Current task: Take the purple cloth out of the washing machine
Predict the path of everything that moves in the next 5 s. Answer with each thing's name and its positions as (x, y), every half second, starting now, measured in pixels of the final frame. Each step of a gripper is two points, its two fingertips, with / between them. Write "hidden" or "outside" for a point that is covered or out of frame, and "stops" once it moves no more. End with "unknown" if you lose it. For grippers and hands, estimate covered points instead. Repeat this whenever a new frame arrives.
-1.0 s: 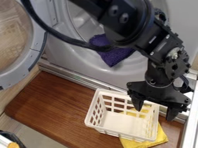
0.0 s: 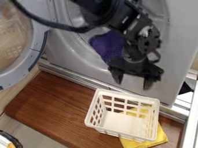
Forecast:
purple cloth: (113, 46) (113, 46) (113, 46) (112, 45) (113, 44) (108, 56) (103, 70) (83, 85) (74, 93) (76, 97) (76, 100)
white plastic basket: (123, 116) (123, 116) (123, 116) (123, 116) (123, 116) (123, 116) (123, 116) (123, 116) (120, 115) (119, 116) (121, 117)
black robot gripper: (119, 84)/(146, 90) (108, 69)/(134, 73) (97, 59)/(121, 61) (100, 59)/(118, 59) (106, 58)/(117, 57) (100, 69)/(112, 68) (91, 84)/(103, 83) (72, 98)/(84, 96) (66, 108)/(77, 105) (70, 110)/(80, 108) (69, 111)/(85, 107)

